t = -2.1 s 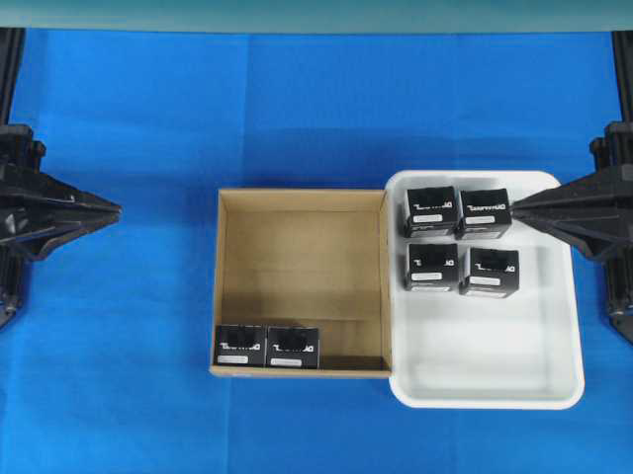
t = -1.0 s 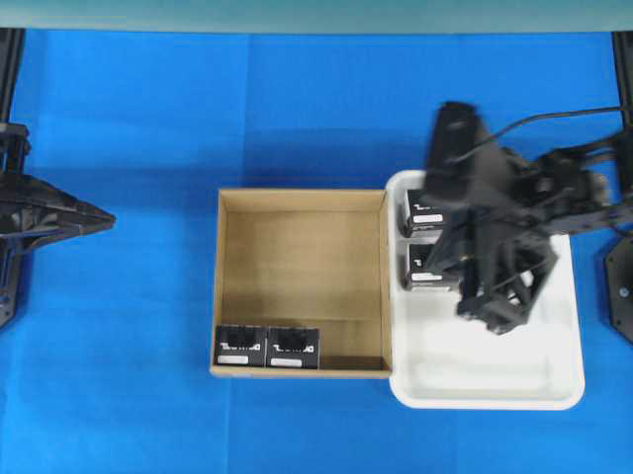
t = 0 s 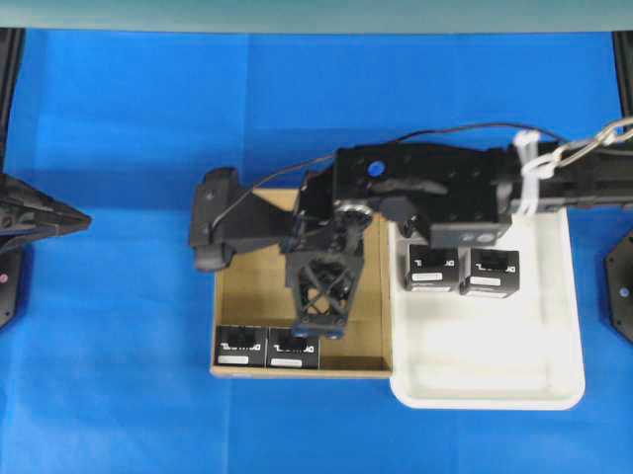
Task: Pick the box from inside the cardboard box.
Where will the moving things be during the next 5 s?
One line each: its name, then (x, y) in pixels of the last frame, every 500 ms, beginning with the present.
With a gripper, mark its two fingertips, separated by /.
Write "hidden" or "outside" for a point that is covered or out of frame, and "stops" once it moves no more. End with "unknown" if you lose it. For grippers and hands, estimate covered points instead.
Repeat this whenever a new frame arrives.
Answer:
small black box with white label: (293, 348) (293, 348) (293, 348) (293, 348) (293, 348) (293, 348) (293, 348) (296, 321) (295, 276) (295, 270) (295, 266)
left gripper: (91, 217)/(90, 222) (86, 217)/(85, 222) (81, 217)/(80, 222) (80, 218)/(79, 223) (79, 217)/(78, 222) (77, 217)/(76, 222) (76, 217)/(75, 222) (74, 216)/(73, 221) (71, 211)/(70, 216) (67, 209)/(66, 214) (62, 207)/(61, 212)
right gripper: (315, 252)/(311, 309) (307, 265)/(301, 320) (299, 278)/(291, 331) (295, 304)/(290, 349) (296, 322)/(292, 362) (296, 326)/(293, 364) (296, 327)/(293, 364) (299, 299)/(296, 338) (298, 254)/(294, 294) (298, 221)/(294, 266) (298, 188)/(294, 240)

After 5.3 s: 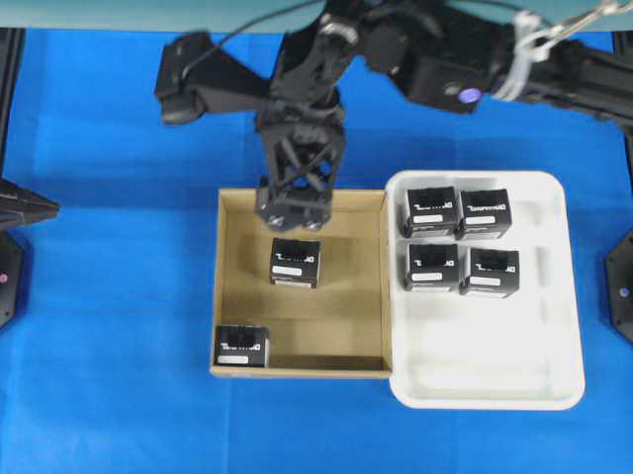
small black box with white label: (295, 263) (295, 263) (295, 263) (295, 263) (295, 263) (295, 263) (293, 262) (290, 261) (284, 230) (308, 185) (402, 176)
right gripper: (298, 168)/(294, 223) (321, 150)/(316, 206) (315, 181)/(308, 235) (311, 221)/(299, 273) (308, 229)/(298, 279) (305, 237)/(298, 285) (302, 239)/(296, 287) (299, 238)/(293, 287) (294, 204)/(289, 258) (317, 154)/(314, 216) (418, 145)/(414, 209)

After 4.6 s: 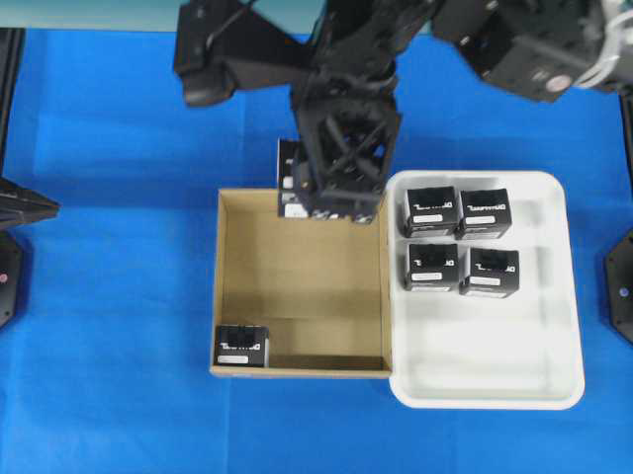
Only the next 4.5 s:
small black box with white label: (313, 179) (418, 176) (446, 263) (458, 311) (442, 317) (435, 320) stops
right gripper: (321, 147)/(318, 210) (436, 144)/(432, 208) (460, 232)/(456, 296) (468, 283)/(467, 338) (451, 293)/(451, 343) (444, 297)/(444, 344) (442, 295)/(442, 347) (435, 293)/(435, 353) (439, 270)/(438, 330) (449, 234)/(451, 296)

